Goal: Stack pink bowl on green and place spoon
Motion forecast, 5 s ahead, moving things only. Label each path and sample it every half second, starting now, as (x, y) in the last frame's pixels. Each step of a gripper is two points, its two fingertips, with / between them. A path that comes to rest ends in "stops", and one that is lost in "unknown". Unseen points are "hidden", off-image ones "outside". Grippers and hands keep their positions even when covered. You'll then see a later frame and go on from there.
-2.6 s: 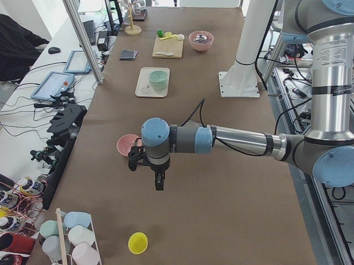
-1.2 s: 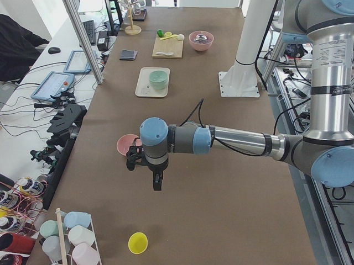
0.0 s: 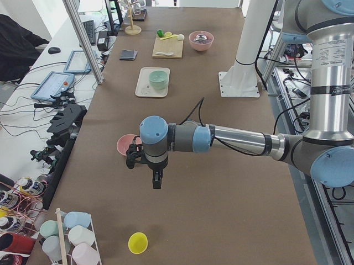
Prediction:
robot's left gripper: (158, 185)/(160, 165) (156, 183)/(159, 163) (156, 183)/(158, 163) (151, 177)/(154, 158) (144, 169)/(150, 151) (133, 155)/(139, 139) (121, 162)/(127, 147) (120, 160)/(125, 146) (126, 160)/(130, 148) (129, 160)/(132, 153) (129, 160)/(132, 153)

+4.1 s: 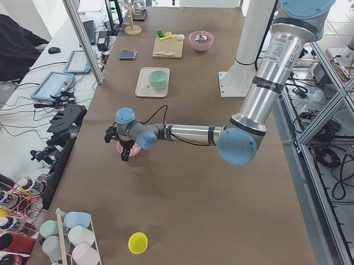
small pink bowl: (129, 145) (129, 145) (129, 145) (130, 145) (133, 143) (134, 143) (134, 144) (134, 144) (133, 144) (130, 136) (125, 121)
robot's left gripper: (126, 160)/(131, 148) (129, 161)/(132, 154) (129, 160)/(132, 152) (129, 159)/(131, 153) (129, 153)/(130, 151) (127, 148)/(127, 148) (126, 148)/(127, 146) (129, 156)/(133, 145) (133, 159)/(136, 150) (134, 154)/(134, 154) (129, 144)/(129, 143)

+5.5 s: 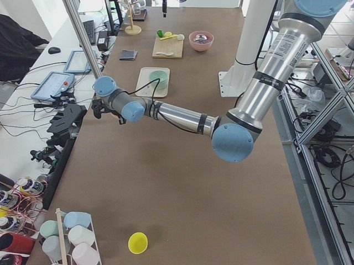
small pink bowl: (121, 108) (126, 95) (131, 82) (135, 73) (138, 73) (140, 72) (142, 72) (146, 72) (152, 72) (155, 74) (158, 75)
white spoon: (165, 54) (165, 54) (165, 54) (165, 54) (165, 54) (165, 54) (163, 51) (160, 44) (159, 40) stops
robot's left gripper: (125, 120)/(125, 119) (130, 101)/(130, 100) (135, 89)/(135, 89) (142, 79)/(142, 79) (145, 79)/(145, 78) (147, 79)/(147, 79) (146, 79)/(146, 79) (150, 79)/(149, 79) (157, 77)/(157, 76) (160, 77)/(160, 77) (160, 79)/(158, 72)
robot's right gripper: (165, 17)/(166, 13) (160, 34)/(162, 29) (157, 48)/(159, 43) (160, 54)/(162, 50) (161, 56)/(163, 51) (162, 56)/(163, 52) (160, 53)/(161, 52) (157, 47)/(157, 46) stops

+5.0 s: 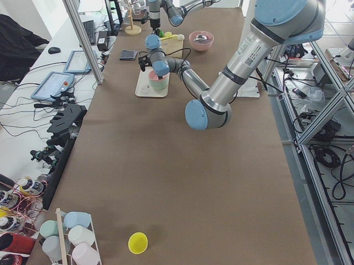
white spoon: (159, 38) (156, 46) (153, 53) (150, 61) (153, 66) (153, 69) (152, 72) stops
robot's left gripper: (160, 79)/(158, 72) (150, 83)/(146, 71) (145, 98)/(143, 85) (145, 100)/(143, 87) (145, 101)/(143, 87) (145, 102)/(143, 89) (145, 102)/(143, 89) (133, 111)/(132, 96) (116, 144)/(121, 127) (120, 174)/(126, 155) (140, 196)/(144, 175)
robot's right gripper: (156, 45)/(156, 44) (151, 45)/(152, 45) (145, 54)/(146, 53) (144, 65)/(145, 65) (148, 69)/(149, 68) (148, 70)/(150, 69) (146, 67)/(152, 64) (151, 52)/(155, 48) (160, 28)/(161, 21) (174, 7)/(174, 0) (183, 3)/outside

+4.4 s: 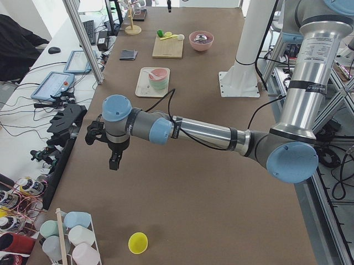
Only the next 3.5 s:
robot's left gripper: (117, 168)/(123, 149) (134, 190)/(139, 170) (146, 203)/(149, 181) (140, 193)/(142, 173) (149, 188)/(151, 168) (154, 189)/(155, 169) stops
robot's right gripper: (171, 12)/(170, 4) (182, 3)/outside (184, 4)/outside stops

